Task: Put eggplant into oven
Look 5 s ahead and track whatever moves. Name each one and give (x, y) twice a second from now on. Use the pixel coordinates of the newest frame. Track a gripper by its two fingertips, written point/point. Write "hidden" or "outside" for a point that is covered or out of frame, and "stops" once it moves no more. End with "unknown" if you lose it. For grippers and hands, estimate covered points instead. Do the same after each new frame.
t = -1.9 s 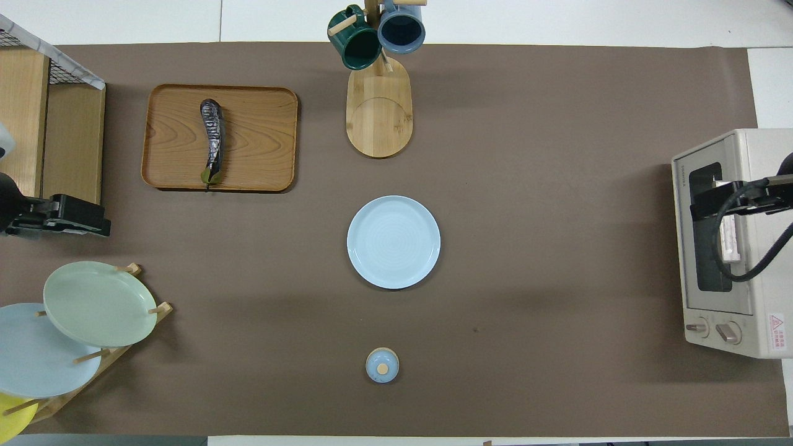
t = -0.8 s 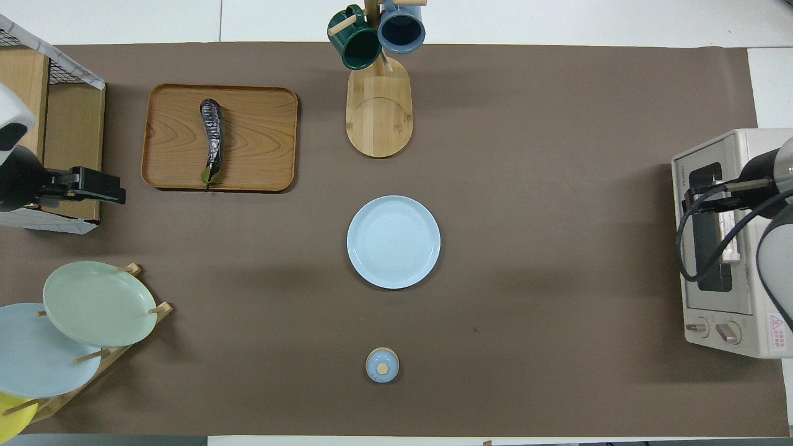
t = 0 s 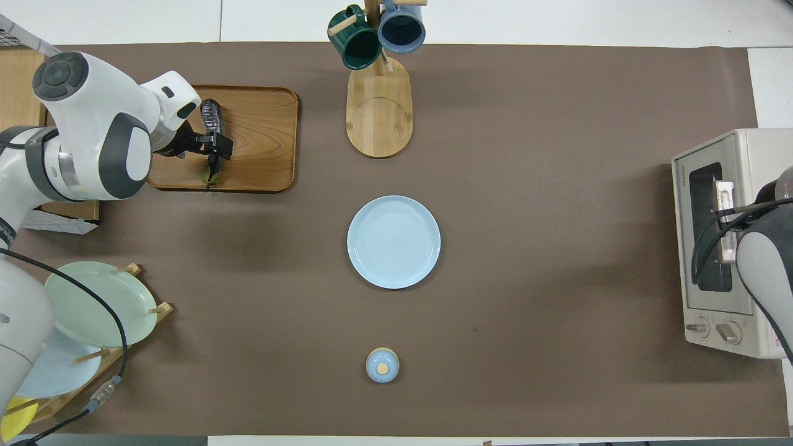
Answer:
dark purple eggplant: (213, 141) (213, 141) (212, 141) (207, 141) (258, 177) (361, 227) (405, 243) stops
oven door with glass window: (711, 225) (705, 226) (673, 229) (650, 231) (641, 232) stops
robot's left gripper: (224, 152)/(181, 152) (235, 146)/(194, 143) (230, 150)/(203, 147) (218, 148)/(207, 147) (240, 181)/(227, 181) (377, 230)/(364, 231) (403, 247)/(391, 248) (389, 228)/(344, 233) (247, 186)/(198, 189) (177, 179)/(126, 183) (140, 191)/(81, 192)
robot's right gripper: (735, 225)/(734, 225) (726, 224)/(726, 224) (656, 226)/(656, 226) (605, 223)/(605, 223) (588, 214)/(588, 214) (539, 203)/(528, 203) (539, 204)/(515, 204) (541, 208)/(514, 208) (484, 210)/(456, 212) (352, 243)/(326, 244) (355, 240)/(330, 242)

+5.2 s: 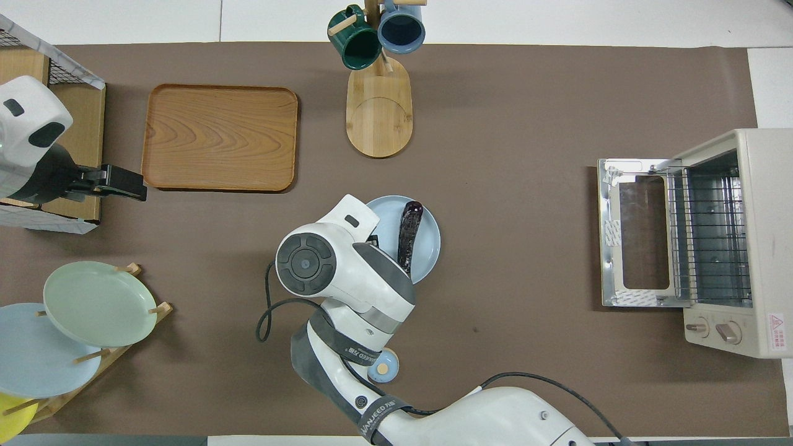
dark purple eggplant: (409, 243) (409, 244) (423, 242) (496, 216) hidden hidden hidden hidden hidden hidden hidden
light blue plate: (393, 242) (395, 243) (412, 240) (482, 213) hidden (683, 211) (694, 216) (710, 224) (709, 223) hidden (739, 229)
robot's left gripper: (139, 191)/(80, 193) (137, 200)/(79, 202) (125, 216)/(64, 216) (121, 220)/(58, 220) (110, 222)/(44, 222) (112, 202)/(47, 202) stops
robot's right gripper: (357, 241)/(333, 244) (363, 251)/(345, 253) (366, 251)/(364, 251) (428, 217)/(426, 218) (542, 210)/(540, 210) (622, 217)/(621, 217) (660, 233)/(658, 233) (669, 239)/(668, 239) (672, 238)/(663, 240) (647, 215)/(637, 218) (588, 213)/(585, 214)

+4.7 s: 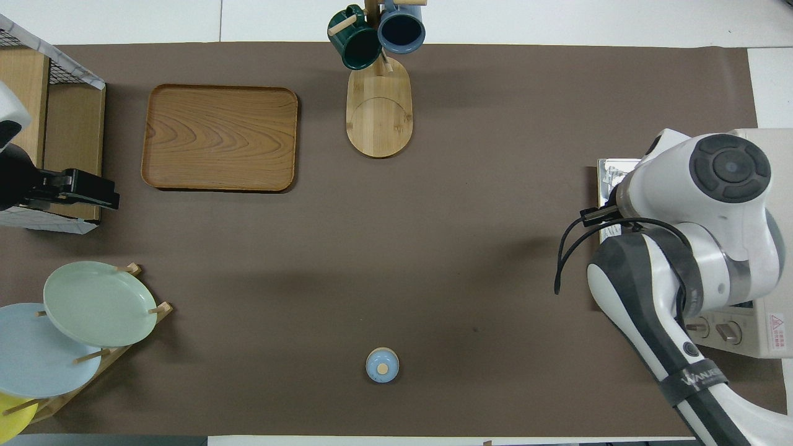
oven door with glass window: (641, 232) (641, 232) (641, 232) (643, 231) (655, 230) (675, 228) (693, 227) (709, 225) stops
robot's right gripper: (611, 213)/(602, 215) (587, 218)/(585, 218) (592, 228)/(590, 229) (594, 229)/(592, 229) (614, 224)/(611, 225) (668, 219)/(662, 221) (709, 218)/(704, 220) (725, 227)/(719, 229) (758, 228)/(750, 230) (767, 218)/(738, 227) (786, 204)/(721, 221)

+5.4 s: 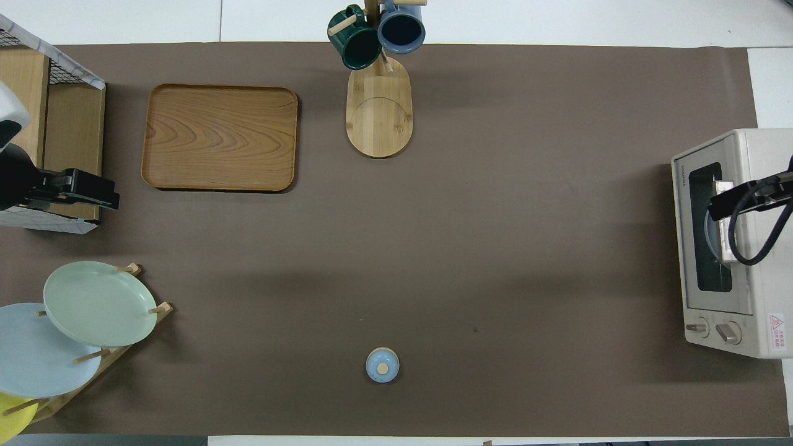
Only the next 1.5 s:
robot's right gripper: (783, 197)/(717, 212) (770, 204)/(704, 213) (769, 205)/(702, 212) (777, 200)/(708, 203)

